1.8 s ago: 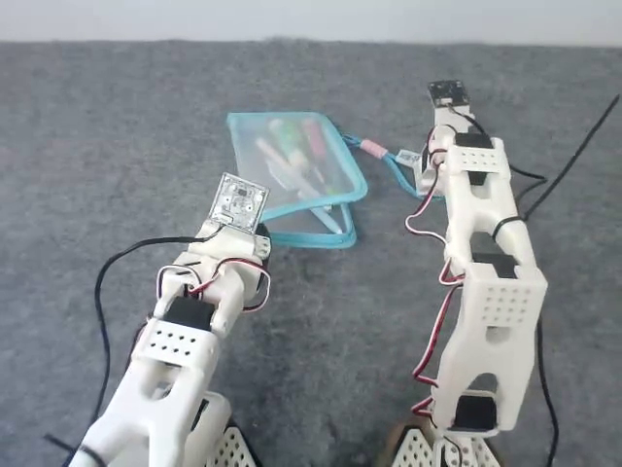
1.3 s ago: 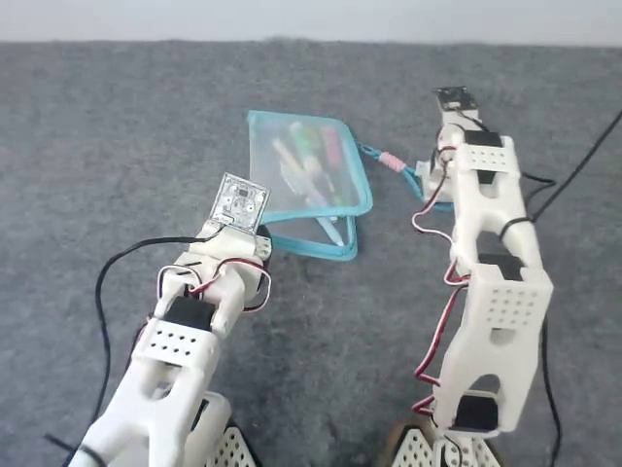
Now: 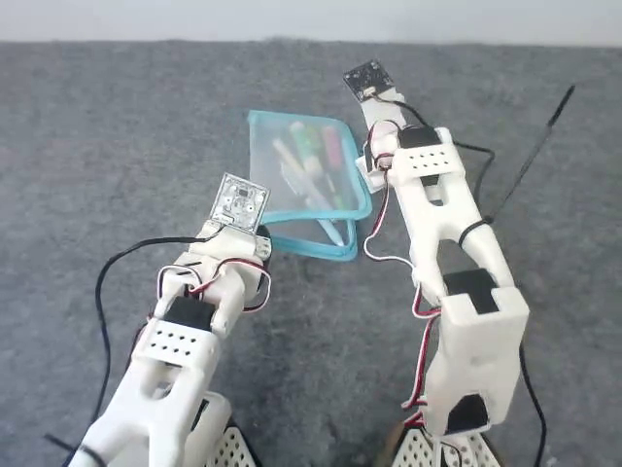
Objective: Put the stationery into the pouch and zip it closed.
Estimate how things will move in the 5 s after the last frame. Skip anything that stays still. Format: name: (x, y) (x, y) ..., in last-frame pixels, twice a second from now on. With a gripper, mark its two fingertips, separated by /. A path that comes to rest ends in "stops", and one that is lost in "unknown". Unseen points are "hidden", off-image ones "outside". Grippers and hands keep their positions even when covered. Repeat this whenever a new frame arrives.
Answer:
translucent blue zipper pouch: (305, 181) (305, 181) (313, 189) (310, 201) (325, 201) (325, 199) (323, 193) stops
light blue pen: (312, 204) (312, 204) (317, 212) (312, 225) (322, 227) (326, 225) (322, 211) (309, 205) stops
cream white pen: (299, 173) (300, 173) (309, 179) (316, 193) (332, 197) (333, 195) (333, 188) (324, 185) stops
green and white glue stick: (305, 149) (306, 149) (319, 155) (330, 169) (348, 170) (350, 167) (353, 162) stops
green and black marker: (325, 166) (327, 170) (335, 177) (343, 192) (358, 194) (359, 191) stops
pink eraser: (331, 145) (332, 145) (346, 155) (358, 172) (377, 176) (378, 172) stops
left gripper: (261, 237)/(257, 240) (261, 237)/(257, 240) (261, 239)/(257, 242) (248, 240)/(242, 243) (255, 236)/(249, 239) (259, 234)/(254, 237) (251, 229)/(218, 241) (225, 206)/(205, 244) (236, 207)/(240, 245) (246, 218)/(262, 255) (274, 230)/(276, 268)
right gripper: (394, 165)/(381, 171) (389, 172)/(381, 175) (399, 183)/(393, 185) (405, 185)/(398, 188) (377, 235)/(363, 244) (387, 254)/(369, 266) (412, 240)/(399, 248) (446, 235)/(433, 240) (464, 237)/(451, 240) (467, 239)/(454, 242) (460, 242)/(447, 245)

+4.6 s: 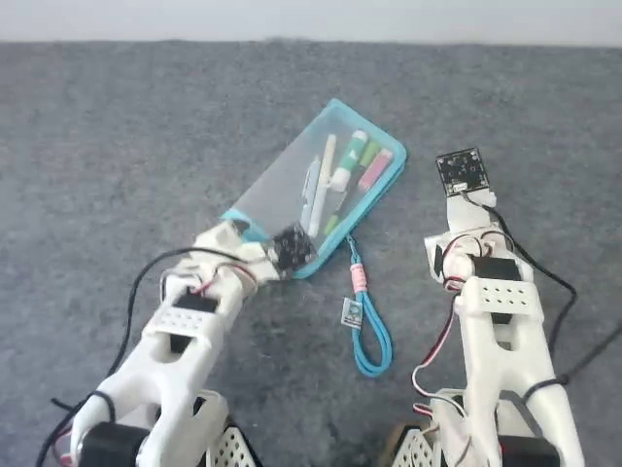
translucent blue zipper pouch: (316, 190) (319, 192) (319, 192) (319, 192) (319, 192) (319, 191) (321, 188) (311, 185) (281, 184) (251, 183) (245, 183)
light blue pen: (309, 205) (314, 209) (314, 209) (314, 209) (314, 209) (314, 208) (316, 205) (302, 201) (264, 196) (225, 192) (218, 191)
cream white pen: (324, 185) (328, 188) (328, 188) (328, 188) (328, 188) (328, 187) (329, 183) (317, 181) (283, 179) (250, 178) (243, 178)
green and white glue stick: (349, 160) (351, 161) (351, 161) (351, 161) (351, 161) (351, 160) (353, 157) (342, 155) (311, 155) (281, 155) (275, 155)
green and black marker: (353, 186) (357, 188) (357, 188) (357, 188) (357, 188) (357, 187) (359, 183) (345, 182) (310, 184) (274, 185) (267, 186)
pink eraser: (375, 168) (378, 168) (378, 168) (378, 168) (378, 168) (378, 167) (380, 163) (369, 164) (339, 174) (309, 184) (303, 186)
left gripper: (247, 224)/(262, 260) (281, 232)/(280, 270) (291, 238)/(285, 275) (286, 239)/(288, 279) (287, 234)/(299, 280) (292, 228)/(305, 273) (301, 225)/(311, 270) (283, 224)/(296, 266) (225, 224)/(248, 260) (167, 225)/(201, 253) (139, 238)/(178, 266)
right gripper: (464, 239)/(450, 242) (460, 243)/(446, 246) (460, 243)/(446, 246) (460, 243)/(446, 246) (460, 243)/(446, 246) (460, 243)/(446, 246) (460, 243)/(446, 246) (456, 241)/(443, 244) (447, 237)/(435, 240) (437, 232)/(427, 235) (345, 171)/(351, 170)

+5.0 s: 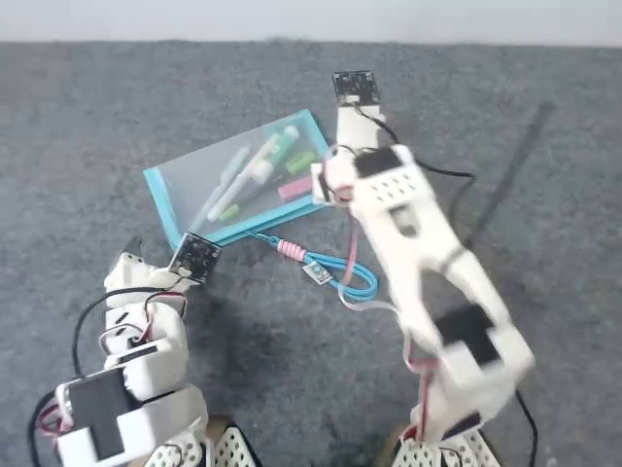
translucent blue zipper pouch: (245, 183) (245, 183) (239, 182) (229, 179) (226, 175) (224, 170) (229, 172) stops
light blue pen: (218, 191) (218, 191) (212, 190) (203, 189) (199, 181) (196, 172) (200, 175) stops
cream white pen: (243, 178) (243, 178) (237, 177) (227, 176) (223, 171) (222, 165) (227, 165) stops
green and white glue stick: (275, 155) (275, 155) (268, 154) (259, 152) (260, 152) (260, 150) stops
green and black marker: (267, 186) (267, 186) (261, 185) (252, 183) (246, 180) stops
pink eraser: (303, 186) (303, 186) (297, 184) (285, 179) stops
left gripper: (139, 238)/(178, 266) (135, 239)/(173, 267) (135, 239)/(173, 267) (132, 237)/(169, 263) (135, 225)/(147, 255) (138, 222)/(133, 252) (114, 244)/(134, 267) (91, 260)/(57, 287) (155, 254)/(98, 265) (179, 238)/(124, 253) (198, 226)/(144, 244)
right gripper: (345, 171)/(351, 170) (318, 162)/(340, 166) (317, 159)/(335, 163) (317, 155)/(331, 158) (336, 147)/(350, 151) (352, 165)/(359, 171) (321, 214)/(308, 223) (292, 237)/(277, 250) (291, 238)/(276, 253) (297, 227)/(283, 252) (299, 215)/(287, 249)

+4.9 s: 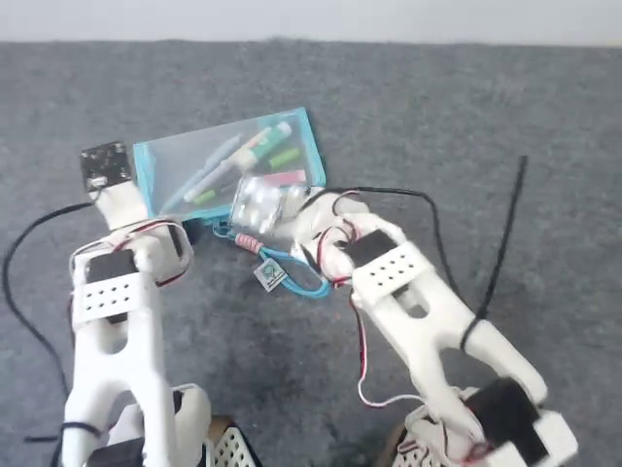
translucent blue zipper pouch: (229, 172) (229, 171) (229, 169) (238, 171) (288, 191) (321, 260) stops
light blue pen: (200, 175) (199, 174) (199, 172) (198, 171) hidden (299, 227) stops
cream white pen: (227, 165) (227, 164) (227, 162) (226, 161) hidden (324, 237) (326, 242) stops
green and white glue stick: (263, 147) (263, 146) (263, 144) (263, 143) hidden (378, 245) (373, 255) stops
green and black marker: (247, 176) (246, 175) (245, 174) (245, 171) hidden (342, 250) (340, 270) stops
pink eraser: (281, 180) (280, 179) (278, 178) (278, 176) hidden (379, 270) (373, 280) hidden (373, 280) stops
left gripper: (199, 226)/(146, 243) (191, 227)/(138, 245) (182, 229)/(130, 246) (179, 230)/(126, 247) (180, 230)/(126, 247) (207, 233)/(148, 245) (188, 236)/(129, 250) (191, 243)/(134, 245) (171, 235)/(116, 247) stops
right gripper: (302, 218)/(289, 251) (287, 203)/(279, 240) (271, 189)/(270, 228) (278, 183)/(279, 218) (340, 192)/(335, 205) (394, 183)/(371, 199) (351, 201)/(328, 220) (329, 269)/(311, 291) (324, 279)/(307, 301) (319, 282)/(303, 303) (319, 288)/(305, 304)

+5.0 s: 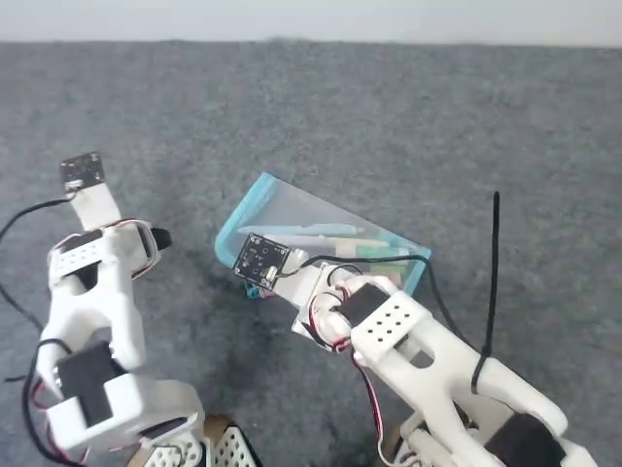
translucent blue zipper pouch: (321, 259) (321, 259) (326, 255) (338, 245) (348, 236) (348, 236) (348, 236) (352, 232) (357, 226) (362, 221) (362, 221)
light blue pen: (300, 231) (300, 231) (305, 227) (316, 218) (325, 210) (325, 210) (325, 210) (329, 206) (335, 201) (339, 197) (340, 198)
cream white pen: (326, 242) (326, 242) (330, 239) (342, 229) (351, 222) (351, 222) (351, 222) (355, 218) (360, 212) (364, 208) (364, 209)
green and white glue stick: (373, 255) (373, 255) (377, 251) (388, 241) (397, 233) (397, 233) (397, 233) (401, 230) (406, 225) stops
green and black marker: (340, 270) (340, 270) (345, 266) (357, 256) (367, 248) (367, 248) (367, 248) (371, 243) (376, 237) (380, 233) (380, 234)
pink eraser: (373, 280) (373, 280) (373, 280) hidden hidden (399, 258) (399, 258) (404, 253) (410, 246) stops
right gripper: (319, 288)/(305, 304) (315, 292)/(303, 306) (321, 289)/(311, 301) (342, 274)/(333, 285) (357, 263)/(347, 276) (342, 270)/(328, 292) (341, 273)/(330, 289) (346, 265)/(336, 279) (351, 255)/(341, 269) (355, 248)/(345, 262) (353, 250)/(343, 267)

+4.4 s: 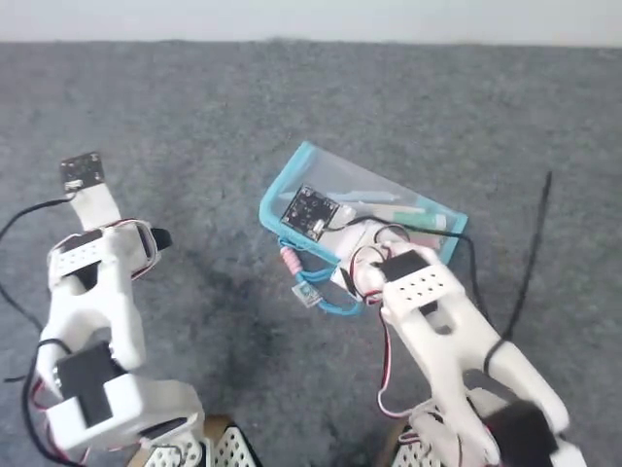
translucent blue zipper pouch: (362, 221) (362, 221) (362, 222) (363, 221) (369, 217) (377, 211) (379, 211) (379, 211) (379, 211) (382, 208) (384, 206)
light blue pen: (339, 197) (340, 198) (340, 199) (341, 199) (347, 194) (355, 189) (356, 188) (356, 188) (356, 188) (360, 184) (362, 182)
cream white pen: (364, 208) (364, 209) (364, 210) (365, 210) (371, 205) (380, 199) (381, 199) (381, 198) (381, 198) (384, 195) (386, 193)
green and white glue stick: (410, 221) (410, 222) (409, 223) (410, 223) (416, 217) (425, 210) (426, 209) (426, 209) (426, 209) (428, 205) (429, 203)
green and black marker: (380, 233) (380, 234) (381, 235) (382, 236) (389, 231) (397, 224) (397, 223) (398, 223) (398, 223) (401, 219) (402, 217)
pink eraser: (414, 241) (413, 243) (413, 245) (413, 245) (419, 239) (427, 233) (428, 233) (429, 233) (429, 233) (432, 228) (432, 226)
right gripper: (356, 247)/(345, 261) (354, 249)/(343, 266) (352, 251)/(341, 272) (352, 254)/(342, 275) (361, 256)/(353, 268) (370, 247)/(360, 261) (372, 246)/(355, 270) (371, 237)/(357, 279) (364, 234)/(357, 279) (369, 229)/(361, 271) (369, 231)/(364, 266)

